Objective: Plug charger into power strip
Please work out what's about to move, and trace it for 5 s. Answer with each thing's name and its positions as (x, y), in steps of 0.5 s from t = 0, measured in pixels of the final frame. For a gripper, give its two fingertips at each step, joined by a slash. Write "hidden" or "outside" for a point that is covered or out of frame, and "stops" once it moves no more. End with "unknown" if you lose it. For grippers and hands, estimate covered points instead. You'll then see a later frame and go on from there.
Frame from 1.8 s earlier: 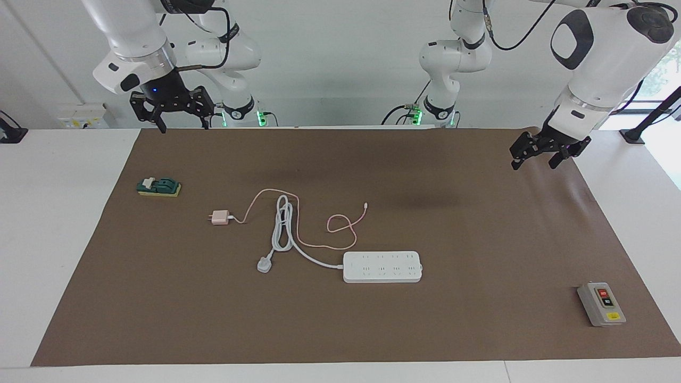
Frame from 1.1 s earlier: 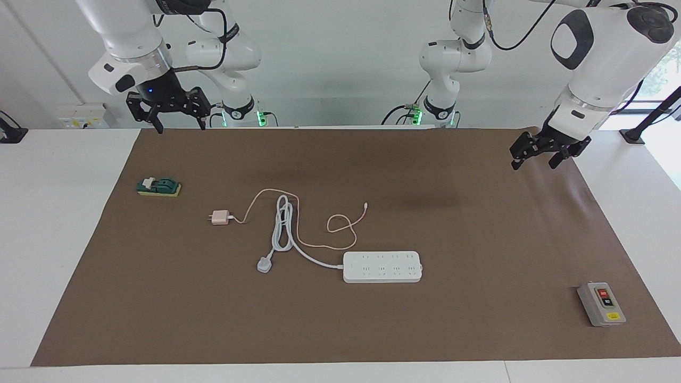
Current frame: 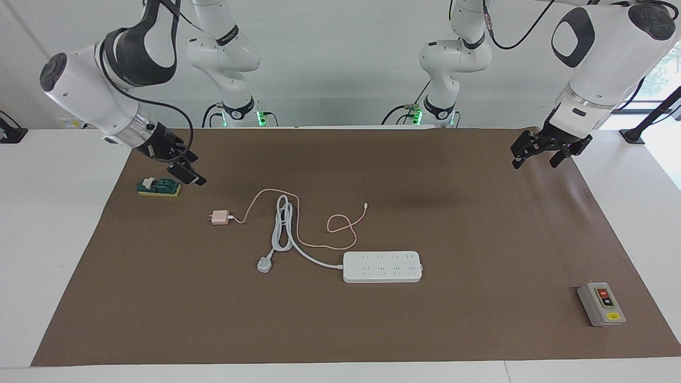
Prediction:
pink charger with cable: (220, 217) (220, 217) (220, 217) (220, 217) (220, 217) (220, 217) (221, 213) (234, 204) (268, 190) (321, 184) (348, 193)
robot's left gripper: (518, 165)/(552, 163) (495, 162)/(526, 165) (452, 155)/(472, 166) (425, 152)/(430, 171) (394, 177)/(393, 196) (376, 183)/(373, 200) (377, 182)/(374, 200) (379, 182)/(376, 201) (380, 182)/(377, 201) (383, 183)/(380, 203) (385, 184)/(382, 204)
robot's right gripper: (196, 160)/(204, 182) (210, 181)/(206, 208) (223, 193)/(223, 219) (219, 199)/(221, 224) (218, 199)/(217, 224) (217, 202)/(216, 226) (220, 209)/(220, 221) (232, 201)/(231, 214) (279, 181)/(279, 195) (325, 177)/(326, 191) (347, 186)/(347, 200)

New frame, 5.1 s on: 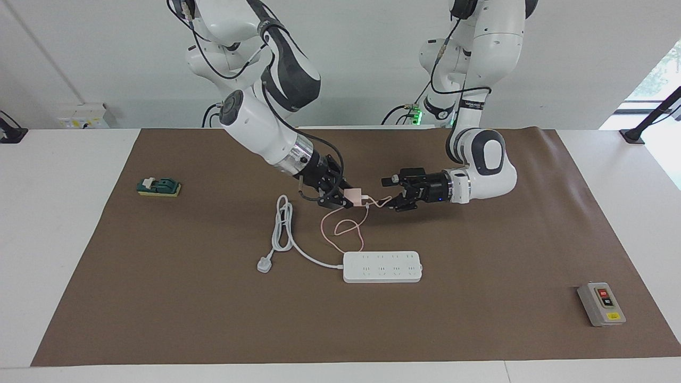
pink charger with cable: (352, 197) (371, 198) (377, 198) (378, 198) (378, 200) (407, 209) (460, 200) (495, 189) (496, 190) (485, 187) (481, 196)
robot's left gripper: (385, 184)/(382, 204) (384, 184)/(381, 204) (384, 185)/(381, 205) (379, 192)/(378, 203) (378, 194)/(378, 201) (405, 209)/(407, 215) (467, 192)/(473, 194) (490, 187)/(498, 186) (492, 188)/(500, 187) (481, 184)/(488, 183) (473, 194)/(481, 191)
robot's right gripper: (351, 194)/(351, 208) (371, 193)/(372, 207) (373, 193)/(375, 207) (373, 193)/(374, 207) (373, 193)/(374, 208) (367, 187)/(369, 215) (335, 180)/(345, 204) (266, 166)/(291, 182) (203, 147)/(236, 155) (192, 141)/(227, 146) (188, 142)/(223, 147)

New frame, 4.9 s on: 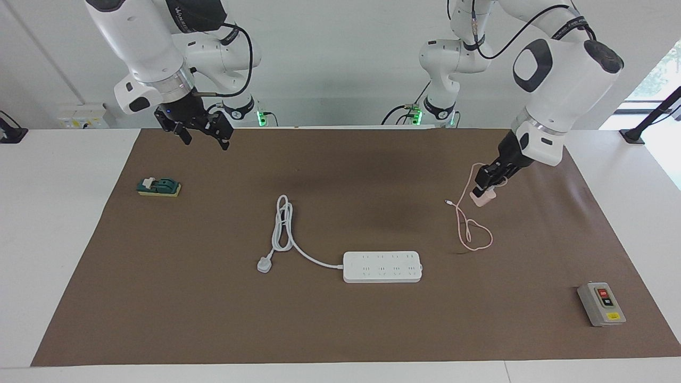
pink charger with cable: (483, 196) (467, 194) (465, 192) (447, 205) (435, 233) (412, 238) (411, 244) (420, 248) (418, 252) stops
robot's left gripper: (476, 194)/(484, 191) (463, 195)/(468, 189) (463, 195)/(464, 186) (442, 219)/(441, 210) (432, 245)/(430, 235) (408, 245)/(406, 236) (407, 245)/(405, 236) (423, 254)/(421, 245) (415, 259)/(413, 250) stops
robot's right gripper: (190, 142)/(224, 147) (181, 145)/(216, 150) (178, 144)/(213, 149) (164, 149)/(201, 151) (163, 148)/(200, 150) (159, 145)/(197, 147) stops

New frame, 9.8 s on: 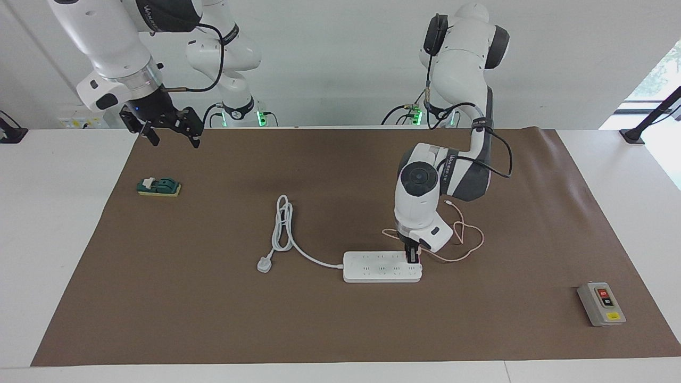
robot's left gripper: (410, 257)/(410, 248) (410, 257)/(409, 248) (410, 258)/(410, 248) (410, 259)/(409, 246) (421, 258)/(419, 229) (456, 231)/(454, 202) (511, 198)/(524, 173) (557, 153)/(581, 136) (524, 139)/(551, 128) (512, 139)/(545, 135) (509, 140)/(543, 138)

